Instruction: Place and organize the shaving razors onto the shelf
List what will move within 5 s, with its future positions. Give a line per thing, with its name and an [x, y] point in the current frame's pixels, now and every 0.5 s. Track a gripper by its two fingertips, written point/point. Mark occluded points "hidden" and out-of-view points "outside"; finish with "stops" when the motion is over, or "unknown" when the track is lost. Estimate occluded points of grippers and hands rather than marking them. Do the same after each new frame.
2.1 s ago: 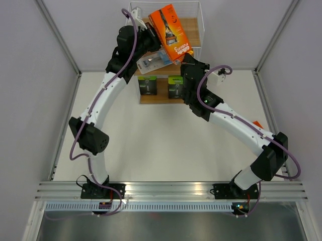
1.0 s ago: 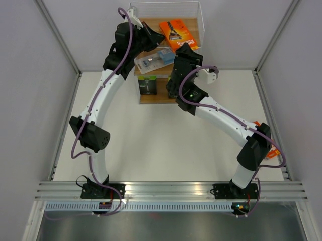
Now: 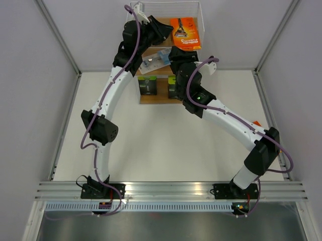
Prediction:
orange razor box: [263, 141] [260, 140] [260, 140] [260, 140] [260, 140] [260, 140] [259, 140] [255, 135] [248, 125] [242, 112] [243, 110]
robot's left gripper: [171, 29]/[173, 28] [167, 28]/[170, 27] [158, 28]/[161, 27] [169, 32]/[172, 31] [176, 30]/[181, 29] [167, 26]/[173, 25] [134, 43]/[143, 44] [145, 73]/[154, 74] [147, 83]/[155, 84] [146, 89]/[154, 90] [143, 97]/[151, 98]
robot's right gripper: [175, 46]/[178, 54] [201, 34]/[211, 45] [246, 61]/[263, 73] [250, 93]/[266, 105] [259, 109]/[273, 124] [260, 125]/[271, 140] [273, 134]/[279, 152] [265, 142]/[270, 157] [252, 129]/[260, 139] [223, 118]/[233, 130] [240, 130]/[244, 142]

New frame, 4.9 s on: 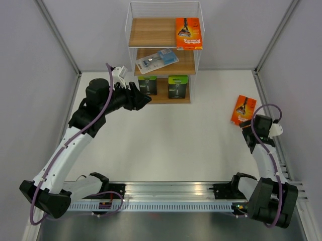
orange razor box: [189, 34] [189, 34] [189, 34] [189, 34] [189, 34] [189, 34] [189, 34] [189, 34] [188, 34] [184, 37] [180, 66]
orange razor box: [243, 110] [243, 110] [243, 110] [243, 109] [236, 108] [225, 109] [196, 105] [149, 56] [158, 12] [148, 21] [148, 23]
robot's left gripper: [143, 96]/[151, 98] [141, 102]/[149, 104] [141, 103]/[149, 105] [140, 104]/[148, 105] [141, 105]/[149, 107] [143, 112]/[151, 113] [145, 121]/[153, 120] [134, 124]/[142, 121] [135, 122]/[143, 119] stops
robot's right gripper: [242, 125]/[247, 137] [241, 125]/[242, 135] [243, 124]/[243, 132] [244, 124]/[244, 124] [247, 104]/[247, 104] [237, 97]/[237, 97] [207, 101]/[207, 101] [163, 45]/[163, 45] [171, 1]/[171, 1] [156, 30]/[156, 30] [157, 32]/[157, 32]

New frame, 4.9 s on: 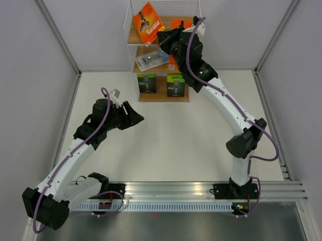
orange razor box: [181, 45] [178, 137] [178, 147] [178, 149] [178, 149] [178, 149] [178, 149] [179, 148] [180, 124] [179, 113] [178, 114]
orange razor box: [148, 24] [144, 23] [142, 27] stops
robot's left gripper: [135, 121]/[143, 118] [135, 120]/[143, 117] [134, 119]/[142, 116] [134, 118]/[142, 116] [141, 127]/[149, 125] [154, 140]/[161, 138] [162, 137]/[168, 135] [167, 137]/[171, 135] [169, 123]/[172, 122] [176, 125]/[179, 125] [156, 135]/[162, 134]
robot's right gripper: [159, 33]/[159, 33] [151, 35]/[151, 35] [142, 43]/[142, 45] [150, 49]/[156, 62] [194, 118]/[202, 127] [191, 140]/[203, 146] [180, 132]/[191, 137] [181, 133]/[186, 136] [183, 115]/[187, 117] [180, 124]/[184, 124] [194, 145]/[200, 148]

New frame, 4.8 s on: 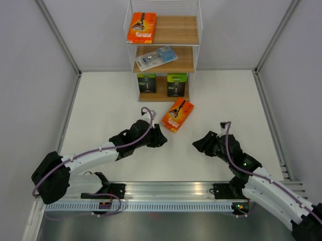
orange razor box: [178, 114] [178, 114] [178, 114] [179, 114] [177, 115] [175, 117] [175, 121] [174, 121] [171, 110] [169, 79] [168, 31]
robot's left gripper: [162, 139]/[167, 139] [160, 135]/[165, 132] [164, 132]/[167, 129] [167, 126]/[168, 125] [161, 119]/[161, 119] [165, 118]/[165, 118] [165, 121]/[165, 121] [164, 126]/[164, 126] [160, 124]/[160, 124] [157, 102]/[157, 102] [161, 57]/[161, 57]
robot's right gripper: [193, 144]/[198, 146] [191, 142]/[200, 147] [191, 134]/[200, 140] [192, 134]/[201, 140] [191, 134]/[200, 143] [191, 121]/[194, 132] [185, 121]/[185, 134] [179, 119]/[179, 131] [175, 108]/[176, 111] [173, 80]/[174, 82] [170, 22]/[175, 25]

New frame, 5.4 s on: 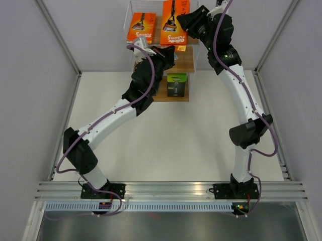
orange razor box: [175, 22] [177, 20] [180, 20] [170, 23] [175, 24] [185, 25] [188, 24] stops
robot's left gripper: [173, 46]/[173, 46] [169, 44]/[169, 44] [168, 42]/[168, 42] [165, 35]/[165, 35] [176, 36]/[176, 36] [186, 39]/[186, 39] [188, 38]/[188, 38] [185, 45]/[191, 36] [149, 58]/[163, 52] [116, 109]/[133, 107] [115, 122]/[131, 122]
robot's right gripper: [178, 17]/[182, 20] [173, 18]/[182, 23] [177, 17]/[187, 22] [183, 13]/[195, 20] [203, 14]/[221, 21] [210, 33]/[228, 39] [209, 37]/[227, 42] [209, 37]/[227, 43] [207, 70]/[224, 72] [203, 102]/[218, 101] [207, 119]/[222, 119]

